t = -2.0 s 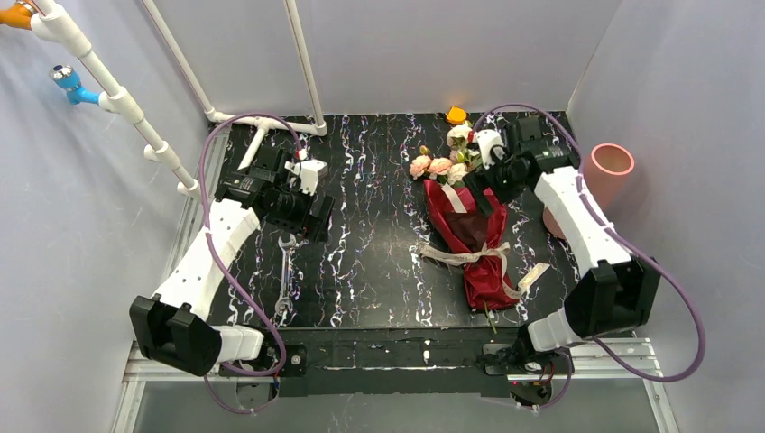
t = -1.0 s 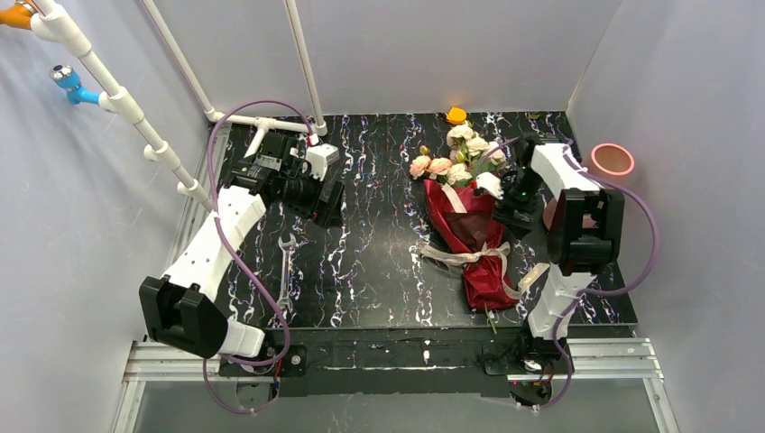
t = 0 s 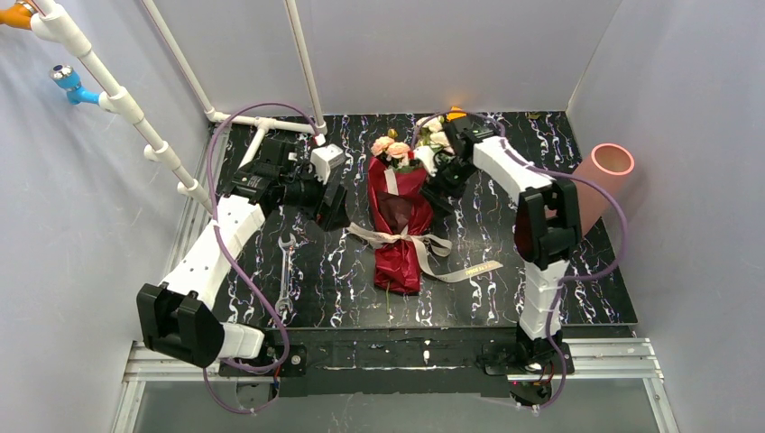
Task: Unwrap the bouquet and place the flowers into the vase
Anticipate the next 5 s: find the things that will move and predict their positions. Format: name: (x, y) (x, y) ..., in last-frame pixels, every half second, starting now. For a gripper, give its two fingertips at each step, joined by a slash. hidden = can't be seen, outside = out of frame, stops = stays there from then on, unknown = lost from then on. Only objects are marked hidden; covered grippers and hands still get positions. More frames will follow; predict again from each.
robot's left gripper: (330, 202)/(350, 223) (380, 168)/(393, 174) (389, 176)/(402, 177) (388, 172)/(402, 172) (384, 171)/(402, 171) (392, 176)/(402, 176) (409, 163)/(409, 163) (420, 154)/(420, 154) (397, 158)/(411, 157) (388, 177)/(399, 188) (410, 193)/(417, 207)
robot's right gripper: (435, 219)/(445, 197) (434, 207)/(451, 195) (429, 205)/(446, 196) (427, 200)/(441, 194) (423, 196)/(437, 191) (422, 191)/(437, 186) (420, 187)/(435, 180) (408, 186)/(423, 182) (409, 183)/(409, 183) stops

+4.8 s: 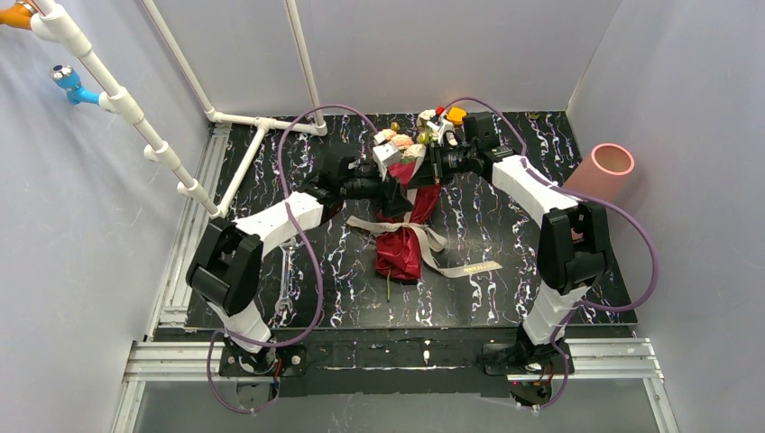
cream ribbon: (416, 231) (416, 231) (416, 231) (416, 232) (416, 233) (416, 231) (410, 224) (402, 216) (396, 220) (394, 239) (392, 240)
robot's left gripper: (407, 193)/(414, 208) (416, 197)/(417, 201) (416, 203)/(416, 203) (411, 209)/(411, 209) (409, 205)/(409, 205) (403, 187)/(403, 187) (377, 125)/(377, 125) (348, 78)/(348, 78) (327, 158)/(327, 158) (319, 236)/(319, 236) (318, 233)/(318, 233)
robot's right gripper: (408, 185)/(408, 185) (407, 189)/(408, 189) (411, 177)/(418, 178) (399, 188)/(399, 188) (398, 216)/(398, 216) (400, 218)/(400, 218) (400, 219)/(400, 219) (400, 221)/(400, 221) (397, 221)/(400, 220) (387, 203)/(398, 197) (417, 234)/(425, 224)

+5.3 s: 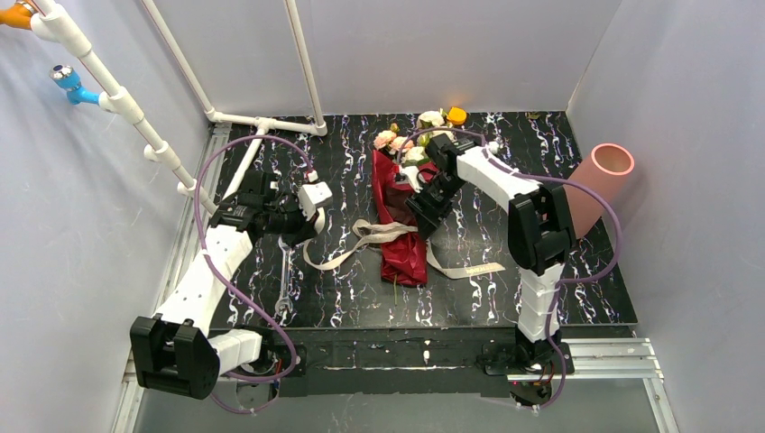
cream ribbon: (392, 240) (392, 240) (399, 239) (406, 239) (411, 242) stops
robot's left gripper: (319, 233)/(319, 233) (318, 230)/(318, 230) (303, 227)/(303, 227) (292, 211)/(298, 219) (359, 211)/(361, 226) (399, 223)/(400, 238) (398, 226)/(399, 238) (392, 240)/(392, 241) (400, 234)/(400, 234) (399, 244)/(398, 254) (395, 229)/(395, 233)
robot's right gripper: (420, 241)/(428, 231) (421, 235)/(422, 235) (477, 219)/(477, 219) (520, 261)/(529, 248) (451, 220)/(460, 206) (397, 215)/(401, 211) (402, 229)/(403, 228) (395, 232)/(395, 232) stops

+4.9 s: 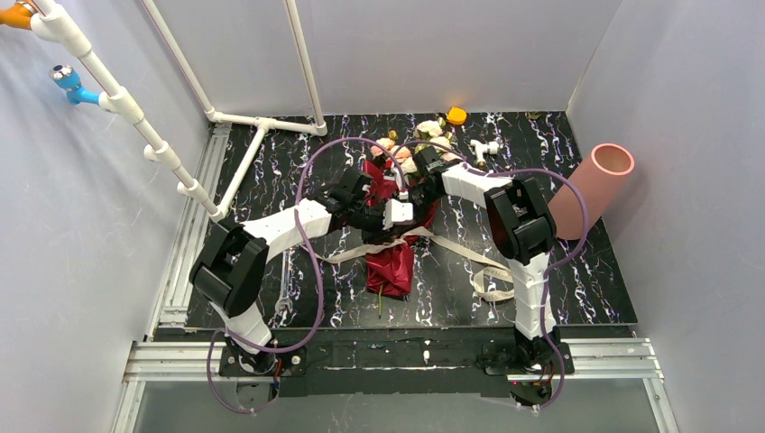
robot's left gripper: (396, 232)/(396, 239) (397, 239)/(396, 241) (387, 228)/(387, 228) (375, 209)/(381, 226) (394, 234)/(392, 245) (394, 236)/(392, 244) (403, 232)/(401, 236) (397, 240)/(396, 243) (388, 230)/(388, 230) (371, 211)/(371, 211) (374, 198)/(377, 214)

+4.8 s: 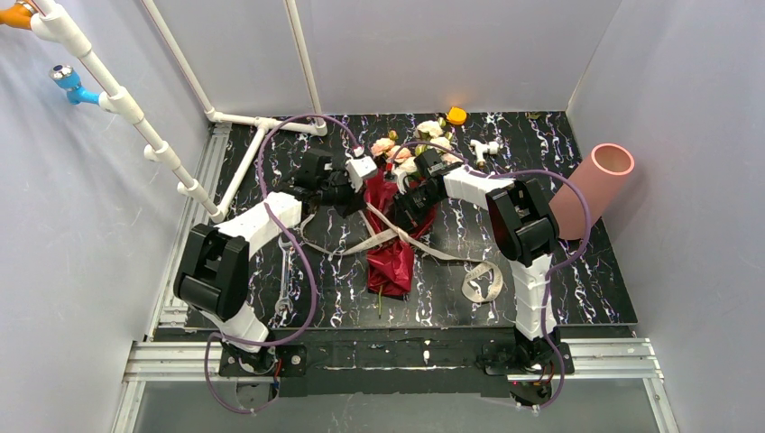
cream ribbon: (402, 242) (402, 244) (402, 244) (390, 239) (385, 238) (385, 240) (383, 238) (364, 231) (368, 236) (347, 231) (331, 228)
robot's left gripper: (368, 203)/(368, 205) (382, 205)/(382, 221) (391, 223)/(390, 228) (349, 195)/(349, 195) (361, 192)/(366, 212) (382, 220)/(379, 239) (367, 211)/(367, 211) (342, 185)/(349, 202) (382, 214)/(381, 230) (355, 207)/(355, 207) (277, 176)/(277, 176)

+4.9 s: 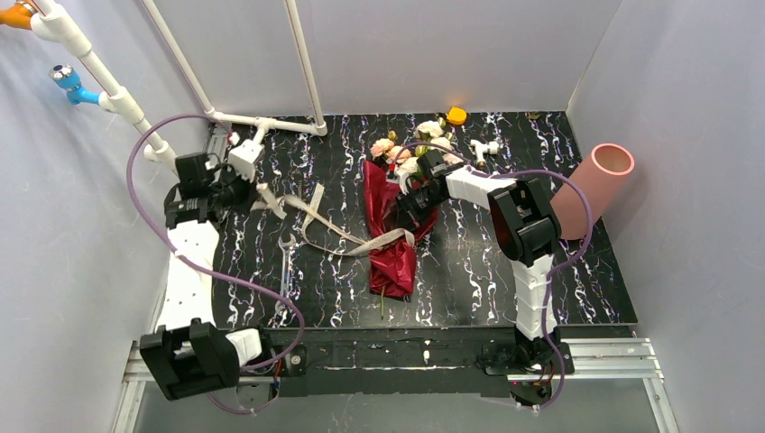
cream ribbon: (331, 226) (330, 233) (329, 241) (328, 248) (339, 240) (351, 231) (363, 223) (381, 210) (407, 179) (418, 165) (422, 180)
robot's left gripper: (260, 191)/(260, 191) (279, 208)/(291, 223) (320, 242)/(321, 259) (325, 251)/(325, 257) (359, 203)/(359, 203) (398, 151)/(398, 151) (397, 135)/(402, 146) (371, 183)/(384, 210) (414, 193)/(421, 216) (432, 201)/(432, 201) (433, 125)/(433, 125)
robot's right gripper: (396, 236)/(396, 236) (393, 238)/(397, 233) (387, 228)/(396, 220) (389, 222)/(398, 213) (402, 203)/(416, 189) (404, 198)/(416, 178) (397, 182)/(397, 182) (402, 93)/(402, 93) (419, 34)/(419, 34) (464, 18)/(464, 18) (456, 111)/(460, 110)

